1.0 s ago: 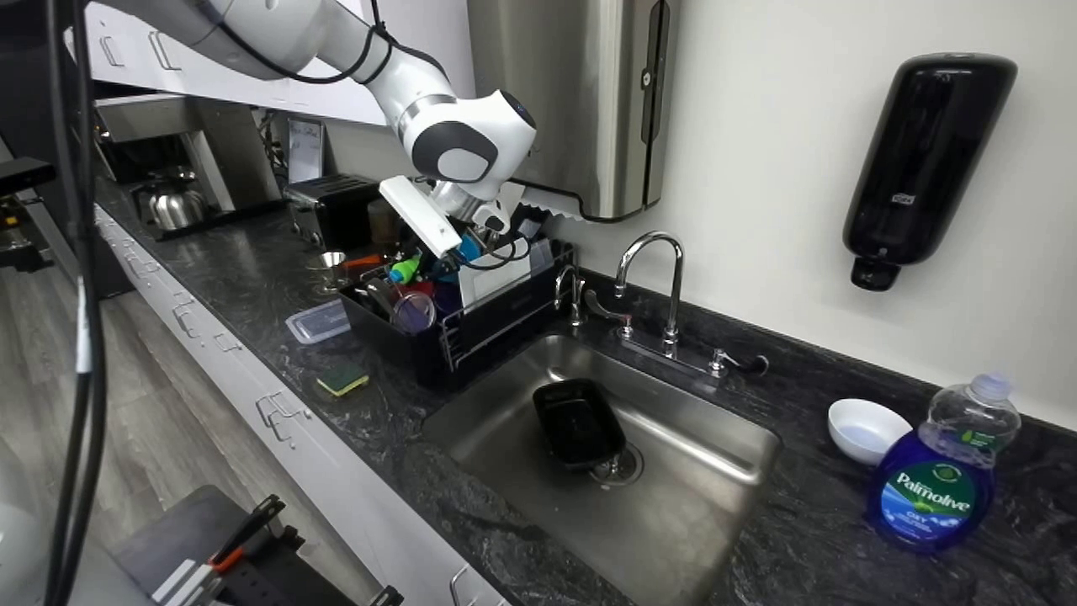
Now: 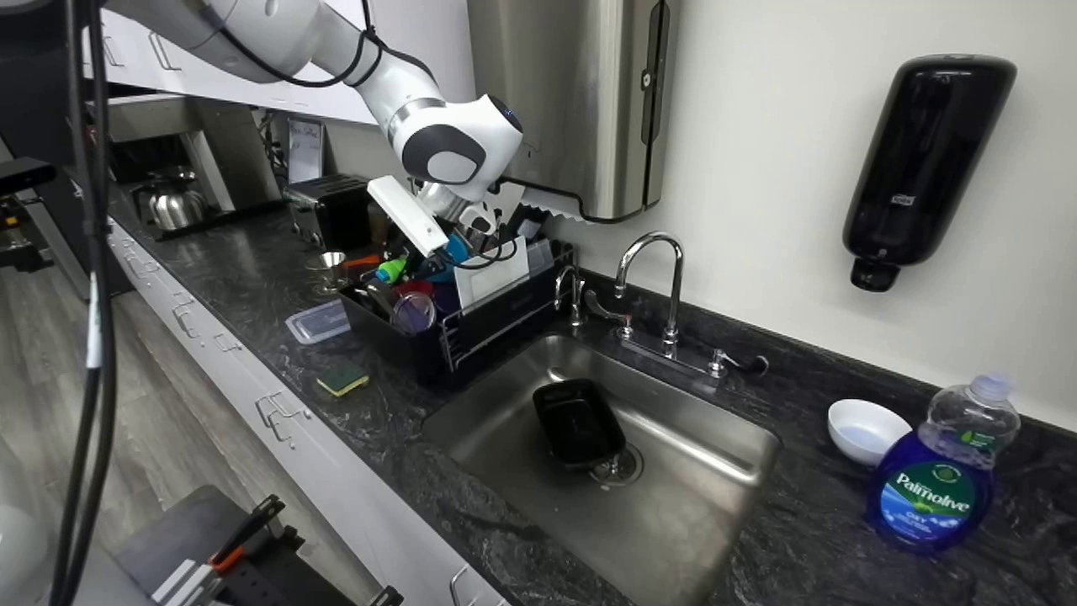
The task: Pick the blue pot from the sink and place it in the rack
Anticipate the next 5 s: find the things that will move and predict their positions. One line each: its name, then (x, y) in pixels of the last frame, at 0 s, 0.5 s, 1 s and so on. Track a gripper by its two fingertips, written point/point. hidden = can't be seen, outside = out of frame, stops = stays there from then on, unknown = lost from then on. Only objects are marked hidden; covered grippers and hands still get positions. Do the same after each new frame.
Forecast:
blue pot: (439, 251) (432, 257) (426, 263) stops
small green cup: (392, 269) (387, 274) (382, 278) (386, 283) (390, 287) stops
gripper: (399, 285)/(388, 274) (389, 286)/(379, 274) (389, 296)/(379, 285) (389, 297)/(378, 285) (399, 304)/(372, 276) (405, 297)/(370, 264) (410, 268)/(368, 240) (422, 236)/(369, 221) (462, 222)/(405, 220) (512, 218)/(457, 223) (539, 231)/(485, 235)

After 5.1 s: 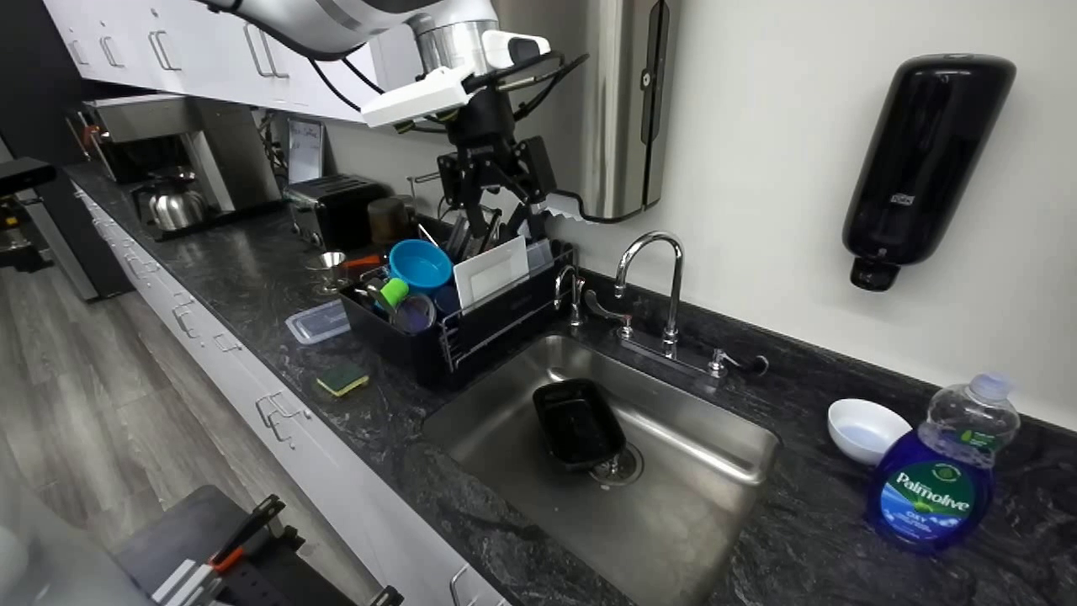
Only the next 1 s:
gripper: (540, 233)/(485, 236) (540, 304)/(478, 305) (537, 300)/(475, 302)

